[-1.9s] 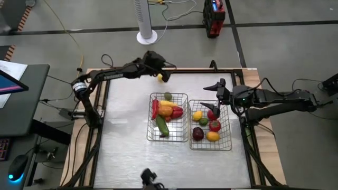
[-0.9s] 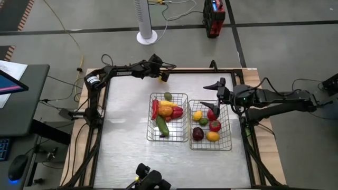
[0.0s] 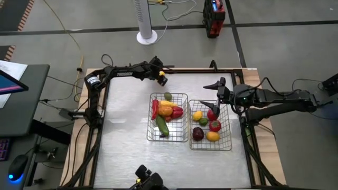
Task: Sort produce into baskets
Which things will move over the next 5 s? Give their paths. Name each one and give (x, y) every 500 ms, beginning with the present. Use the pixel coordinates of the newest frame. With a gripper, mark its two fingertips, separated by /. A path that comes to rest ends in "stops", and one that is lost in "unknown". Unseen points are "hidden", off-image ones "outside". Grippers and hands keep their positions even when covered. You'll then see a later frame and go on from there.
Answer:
yellow lemon: (161, 74) (161, 75) (172, 76) (184, 77) (194, 106) (204, 119) (204, 126) stops
robot's left gripper: (158, 74)/(163, 78) (158, 76)/(161, 79) (163, 76)/(165, 79) (180, 77)/(181, 80) (191, 104)/(191, 108) (187, 94)/(187, 103) (171, 76)/(174, 83) (164, 78)/(169, 82) (167, 85)/(172, 91) (165, 89)/(172, 92) (165, 92)/(172, 96)

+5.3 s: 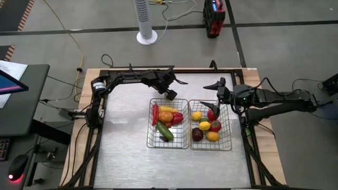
green avocado: (167, 96) (167, 96) (166, 94) (166, 93) (166, 94) (165, 94) (164, 95) (158, 101) (155, 101) stops
small purple eggplant: (164, 139) (158, 135) (158, 134) (157, 134) (156, 134) (154, 134) (153, 134) (153, 137) stops
robot's left gripper: (164, 91)/(172, 96) (165, 94)/(172, 98) (163, 91)/(170, 96) (164, 94)/(171, 98) (166, 91)/(173, 95) (163, 91)/(171, 94) (163, 94)/(169, 99) (159, 89)/(163, 97) (162, 76)/(165, 85) (155, 70)/(159, 78) (144, 83)/(148, 91)

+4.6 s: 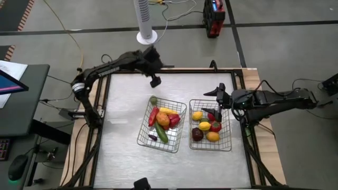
green avocado: (153, 100) (153, 101) (153, 101) (153, 101) (153, 101) (153, 101) (147, 89) (149, 85) (157, 95) (177, 104) (193, 115)
robot's left gripper: (156, 72)/(160, 80) (142, 85)/(146, 93) (142, 93)/(143, 103) (152, 95)/(151, 105) (153, 97)/(152, 107) (154, 99)/(154, 105) (149, 90)/(150, 96) (148, 80)/(150, 85) (158, 93)/(159, 98) (176, 100)/(177, 105) (195, 113)/(195, 118)
robot's right gripper: (201, 109)/(204, 94) (200, 106)/(203, 92) (198, 107)/(201, 92) (198, 107)/(201, 92) (198, 107)/(201, 92) (198, 107)/(201, 93) (198, 107)/(201, 93) (198, 107)/(201, 93) (198, 107)/(201, 92) (197, 106)/(200, 91) (199, 102)/(203, 87)

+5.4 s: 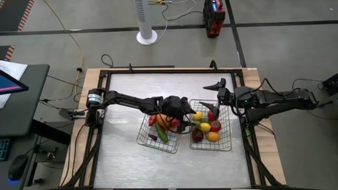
robot's left gripper: (196, 114)/(196, 124) (182, 102)/(183, 112) (163, 79)/(166, 88) (156, 70)/(159, 80) (153, 77)/(156, 86) (143, 86)/(147, 95) (134, 89)/(137, 97) (133, 91)/(135, 98) (123, 88)/(125, 95) (124, 90)/(127, 97) (126, 97)/(129, 104)
robot's right gripper: (199, 102)/(203, 88) (198, 103)/(202, 89) (195, 93)/(201, 79) (194, 86)/(200, 72) (202, 89)/(209, 77) (204, 97)/(210, 87) (204, 102)/(208, 92) (210, 100)/(213, 90) (213, 97)/(218, 89) (215, 93)/(221, 87) (215, 93)/(221, 87)

